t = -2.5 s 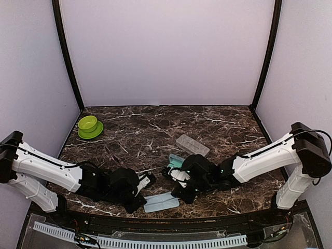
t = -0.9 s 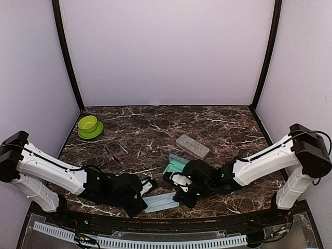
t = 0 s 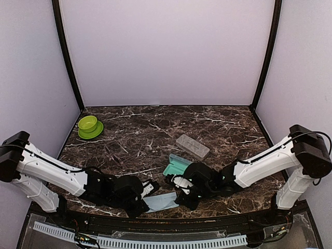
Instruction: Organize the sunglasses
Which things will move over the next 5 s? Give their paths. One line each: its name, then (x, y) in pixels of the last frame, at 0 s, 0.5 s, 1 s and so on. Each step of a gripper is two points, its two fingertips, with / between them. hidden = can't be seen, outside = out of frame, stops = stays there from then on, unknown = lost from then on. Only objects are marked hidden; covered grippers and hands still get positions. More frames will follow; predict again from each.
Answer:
light blue cleaning cloth: (161, 202) (161, 203) (161, 203) (161, 203) (161, 203) (161, 202) (167, 194) (173, 186) (178, 181) (181, 178) (182, 178)
robot's left gripper: (147, 208)/(149, 210) (146, 202)/(152, 211) (141, 191)/(147, 197) (140, 196)/(146, 200) (142, 198)/(146, 201) (144, 200)/(145, 200) (149, 195)/(149, 196) (163, 179)/(163, 179) (170, 171)/(170, 172) (172, 168)/(173, 168) (172, 167)/(173, 167)
robot's right gripper: (176, 203)/(177, 200) (177, 204)/(181, 197) (175, 195)/(180, 189) (174, 195)/(177, 191) (172, 195)/(174, 192) (173, 194)/(174, 193) (176, 191)/(176, 191) (183, 180)/(183, 180) (194, 176)/(194, 176) (197, 175)/(197, 175) (198, 175)/(198, 175)

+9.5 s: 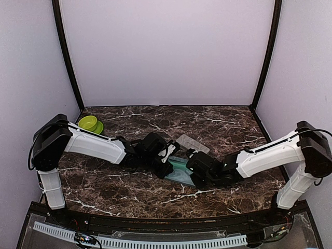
robot's left gripper: (172, 171)/(172, 171) (171, 170)/(173, 171) (170, 167)/(174, 171) (164, 167)/(171, 172) (156, 163)/(166, 169) (141, 156)/(152, 162) (123, 152)/(136, 156) (109, 147)/(121, 149) (111, 137)/(123, 140) (113, 141)/(121, 144) (114, 146)/(117, 147)
robot's right gripper: (196, 174)/(198, 173) (196, 176)/(199, 174) (194, 172)/(200, 169) (191, 182)/(200, 178) (186, 188)/(197, 182) (185, 183)/(197, 177) (183, 176)/(196, 170) (178, 178)/(191, 171) (176, 178)/(188, 171) (177, 174)/(190, 167) (177, 175)/(189, 169)

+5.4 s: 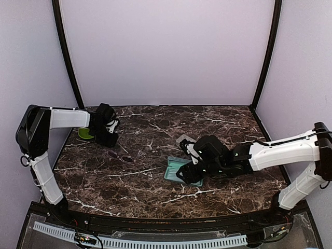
clear pink sunglasses: (124, 154) (135, 148) (138, 151) (141, 154) (144, 158) (145, 158) (146, 158) stops
robot's left gripper: (113, 146)/(114, 146) (119, 137)/(120, 137) (126, 143)/(127, 144) (130, 144)/(131, 145) (131, 147)/(132, 147) (132, 146)/(133, 147) (134, 148)/(135, 148) stops
robot's right gripper: (177, 174)/(189, 168) (160, 150)/(175, 146) (160, 146)/(173, 143) (159, 148)/(166, 147) (153, 154)/(159, 152) (146, 165)/(155, 161) (150, 154)/(162, 150) (154, 150)/(160, 148) (157, 153)/(161, 152) (155, 155)/(157, 155) (150, 161)/(153, 160)

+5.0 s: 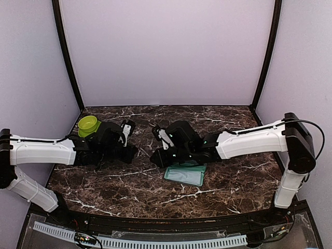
clear pink sunglasses: (147, 160) (146, 161) (145, 162) (146, 163) (145, 163) (143, 163) stops
robot's right gripper: (150, 161)/(153, 160) (147, 168)/(150, 167) (147, 166)/(156, 163) (151, 171)/(163, 164) (152, 176)/(165, 174) (147, 171)/(158, 172) (150, 173)/(159, 173) (150, 170)/(156, 174) (150, 171)/(155, 175) stops

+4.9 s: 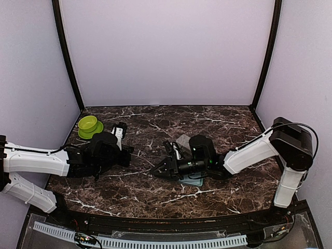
clear pink sunglasses: (140, 163) (141, 164) (142, 164) (145, 165) (146, 166) (148, 166) (148, 166) (148, 167) stops
robot's left gripper: (129, 148)/(133, 149) (126, 149)/(132, 151) (122, 145)/(130, 147) (128, 149)/(141, 153) (133, 154)/(147, 158) (133, 160)/(147, 164) (132, 154)/(147, 158) (131, 156)/(147, 159) (132, 158)/(148, 161) (131, 162)/(146, 165) (130, 158)/(146, 161)
robot's right gripper: (151, 172)/(155, 175) (154, 173)/(158, 176) (158, 174)/(162, 176) (158, 175)/(163, 176) (158, 174)/(163, 176) (159, 172)/(165, 173) (158, 174)/(164, 173) stops

